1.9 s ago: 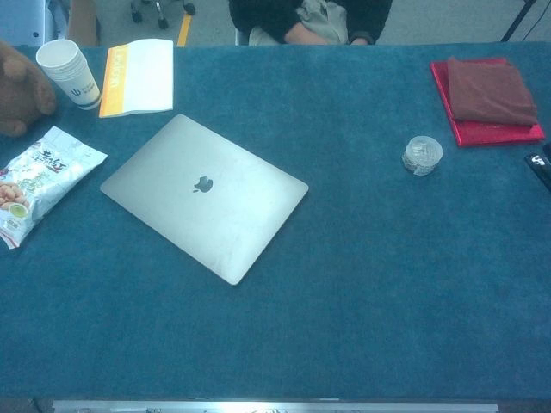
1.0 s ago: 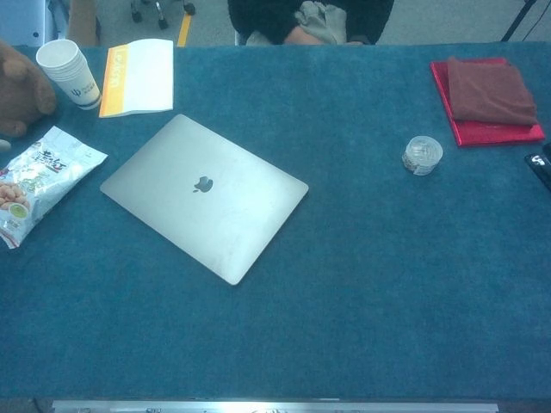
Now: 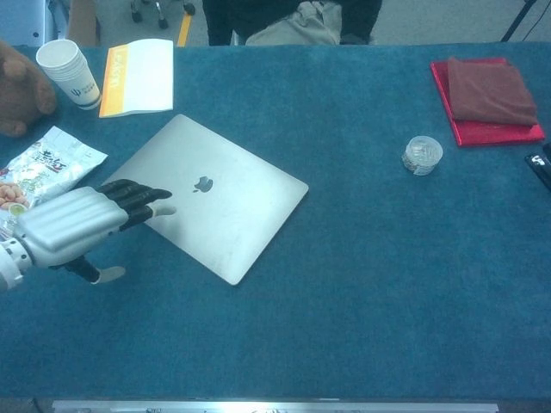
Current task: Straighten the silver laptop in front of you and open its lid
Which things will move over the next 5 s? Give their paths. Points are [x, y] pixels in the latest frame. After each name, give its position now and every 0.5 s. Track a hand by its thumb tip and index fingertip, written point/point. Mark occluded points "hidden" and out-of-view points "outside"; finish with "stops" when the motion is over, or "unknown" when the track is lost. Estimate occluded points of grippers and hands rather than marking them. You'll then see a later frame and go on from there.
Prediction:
silver laptop: [205, 195] [205, 195] [205, 195] [205, 195] [205, 195] [210, 193] [216, 189] [220, 187] stops
small green bottle: hidden hidden hidden hidden hidden hidden hidden [241, 9] [272, 14] [290, 22] hidden
left robot hand: [124, 271]/[175, 210] [150, 263]/[196, 204] [170, 259]/[213, 201] [185, 262]/[226, 203] [197, 264]/[238, 204] [213, 263]/[253, 202] [231, 259]/[271, 199] [237, 254]/[279, 194] [213, 236]/[253, 176] [227, 180]/[244, 145] [235, 142]/[242, 119]
human hand on the left: outside outside outside outside outside outside outside [257, 19]/[246, 33] [286, 15]/[279, 38] [289, 27]/[284, 41] [325, 35]/[319, 43]
human hand on the right: outside outside outside outside [342, 47]/[347, 55] outside [356, 45]/[362, 52] stops

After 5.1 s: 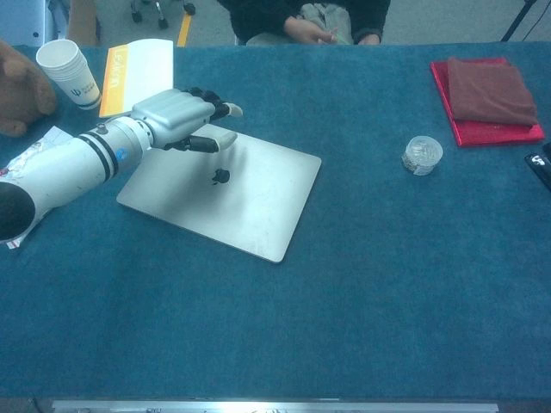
silver laptop: [221, 186] [221, 186] [221, 186] [221, 186] [219, 188] [213, 192] [208, 198] [205, 202] stops
left robot hand: [236, 135]/[242, 114] [226, 127]/[227, 109] [223, 129]/[223, 110] [220, 131]/[220, 112] [216, 132]/[215, 112] [200, 135]/[199, 114] [188, 142]/[189, 121] [180, 151]/[181, 129] [173, 148]/[176, 123] [163, 163]/[178, 109] [113, 168]/[150, 98]
human hand on the left: [334, 37]/[328, 44] [304, 42]/[306, 51] [306, 42]/[308, 50] [315, 41]/[316, 49] [322, 40]/[319, 48] [321, 40]/[317, 48] [312, 42]/[313, 50] [315, 41]/[314, 49] [309, 43]/[311, 50] [313, 42]/[313, 50] [314, 41]/[313, 49]

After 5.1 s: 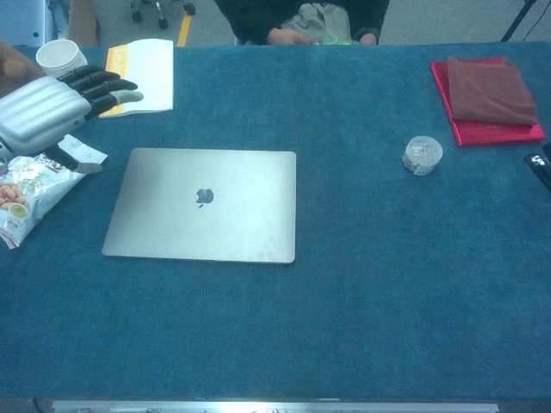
silver laptop: [203, 205] [203, 205] [203, 205] [206, 205] [219, 204] [238, 203] [260, 203] stops
left robot hand: [102, 169]/[143, 96] [91, 191]/[134, 126] [101, 206]/[146, 146] [114, 208]/[164, 151] [128, 209]/[182, 152] [147, 210]/[204, 155] [164, 205]/[218, 148] [121, 186]/[162, 114] [60, 168]/[84, 79] outside outside

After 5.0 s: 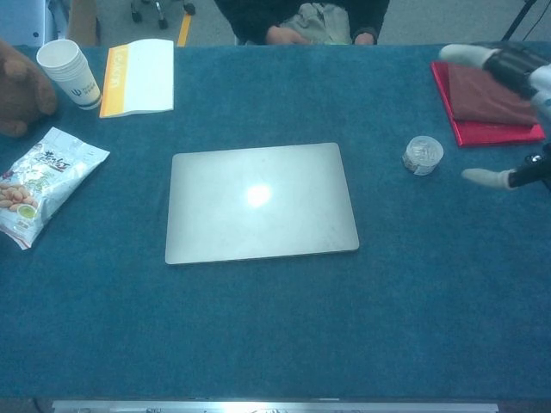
silver laptop: [260, 203] [260, 203] [260, 203] [260, 203] [260, 203] [257, 199] [252, 193] [248, 185] [245, 179] stops
left robot hand: outside outside outside outside outside outside outside outside outside [3, 288]/[66, 209] [50, 289]/[117, 214]
right robot hand: [463, 174]/[441, 53] [347, 225]/[294, 126] [298, 254]/[242, 171] [273, 262]/[220, 188] [259, 262]/[208, 193] [251, 255]/[204, 197] [243, 241]/[198, 194] [235, 223]/[188, 176] [228, 204]/[179, 155] [226, 197]/[176, 146] [226, 192]/[176, 141]

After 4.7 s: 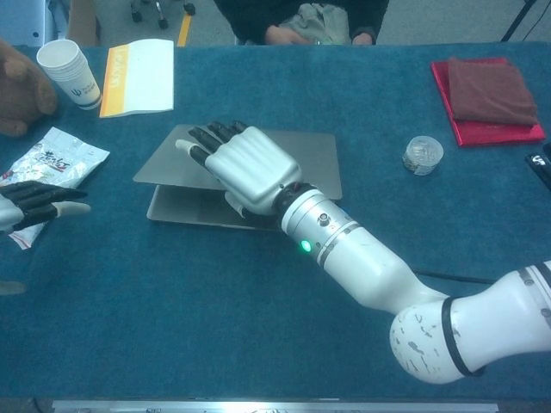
silver laptop: [244, 178] [244, 178] [244, 178] [245, 177] [246, 176] [248, 176] [249, 174] [250, 158] [251, 133] [251, 121] [251, 119]
left robot hand: [24, 288]/[90, 208] [67, 290]/[135, 219] [98, 286]/[166, 222] [119, 283]/[185, 223] [121, 287]/[187, 228] [122, 290]/[188, 231] [123, 291]/[190, 232] [124, 291]/[190, 232] [124, 291]/[190, 231] [123, 292]/[189, 232] [119, 284]/[186, 222]
right robot hand: [226, 194]/[176, 143] [226, 191]/[176, 140] [226, 187]/[176, 135] [226, 182]/[177, 129] [232, 179]/[184, 127] [235, 171]/[188, 117] [243, 146]/[198, 89] [261, 105]/[220, 44] [283, 65]/[246, 9] [302, 38]/[269, 0] [301, 17]/[286, 0]

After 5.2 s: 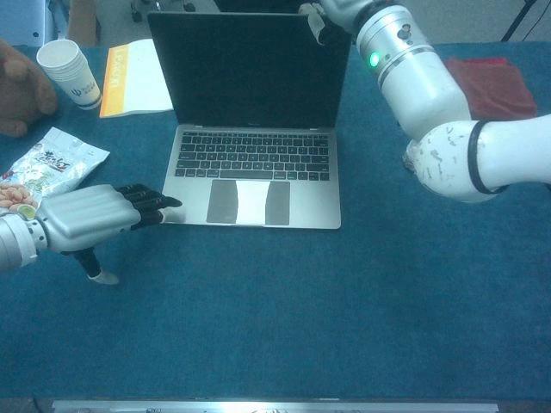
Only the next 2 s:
left robot hand: [118, 281]/[184, 219] [63, 232]/[111, 150] outside outside outside
right robot hand: [300, 9]/[293, 0] [376, 4]/[370, 0] outside outside outside
human hand on the right: outside [355, 45]/[361, 52] [355, 45]/[361, 52] [350, 41]/[355, 48] [344, 37]/[350, 46]

